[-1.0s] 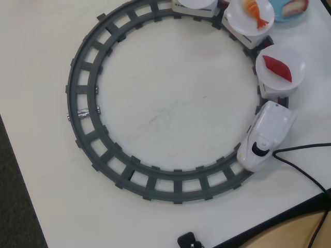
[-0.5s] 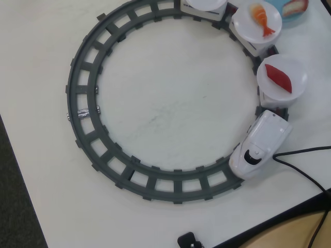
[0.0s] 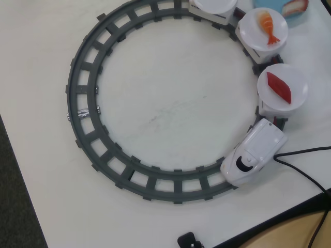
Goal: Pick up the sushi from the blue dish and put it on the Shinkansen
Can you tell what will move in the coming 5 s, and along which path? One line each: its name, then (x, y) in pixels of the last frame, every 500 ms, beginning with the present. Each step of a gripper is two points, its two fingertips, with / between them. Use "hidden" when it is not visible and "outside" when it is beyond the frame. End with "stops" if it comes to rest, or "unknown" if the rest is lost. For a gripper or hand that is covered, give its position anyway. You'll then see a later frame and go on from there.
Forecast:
red and white octopus sushi: (295, 7) (295, 7) (295, 7) (294, 7) (294, 7) (293, 7) hidden hidden hidden (303, 23) (293, 55)
white toy Shinkansen locomotive: (253, 152) (246, 159) (237, 165) (228, 170) (218, 176) (207, 180) (196, 182) (185, 183) (174, 184) (163, 184) (152, 182)
train car with white plate: (282, 90) (281, 100) (278, 110) (275, 119) (272, 129) (267, 138) (261, 146) (253, 153) (245, 160) (236, 167) (227, 172)
train car with white plate: (263, 34) (268, 42) (272, 50) (276, 60) (279, 69) (281, 78) (282, 88) (281, 97) (279, 107) (277, 116) (273, 125)
train car with white plate: (215, 1) (223, 4) (232, 8) (240, 13) (248, 18) (255, 24) (262, 32) (267, 40) (271, 48) (276, 56) (279, 66)
red tuna sushi: (279, 88) (278, 97) (276, 107) (272, 116) (268, 126) (263, 135) (257, 143) (249, 149) (242, 156) (233, 162) (224, 167)
orange shrimp sushi: (268, 27) (273, 35) (277, 44) (281, 54) (284, 64) (286, 74) (287, 85) (286, 95) (284, 105) (281, 115) (277, 125)
robot gripper: outside outside outside outside (297, 14)/(291, 1) (297, 14)/(291, 1) (295, 12)/(289, 0) (301, 9)/(295, 0) (310, 7)/(303, 0) (307, 27)/(301, 20) (291, 67)/(283, 57)

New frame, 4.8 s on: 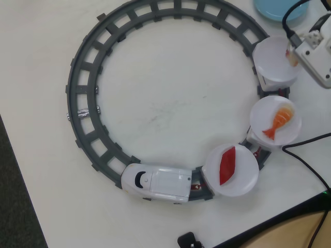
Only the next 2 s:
red and white octopus sushi: (293, 55) hidden hidden hidden (287, 93)
white toy Shinkansen locomotive: (156, 183) (146, 180) (138, 176) (129, 172) (122, 168)
train car with white plate: (231, 171) (221, 175) (211, 178) (201, 181) (192, 183)
train car with white plate: (275, 122) (270, 131) (264, 139) (258, 147) (253, 154)
train car with white plate: (278, 62) (280, 72) (281, 81) (281, 90) (282, 97)
red tuna sushi: (228, 165) (218, 170) (208, 172) (197, 175) (189, 177)
orange shrimp sushi: (279, 121) (275, 131) (268, 140) (261, 148) (256, 154)
robot gripper: (297, 60)/(290, 50) (283, 78)/(274, 67) outside outside outside

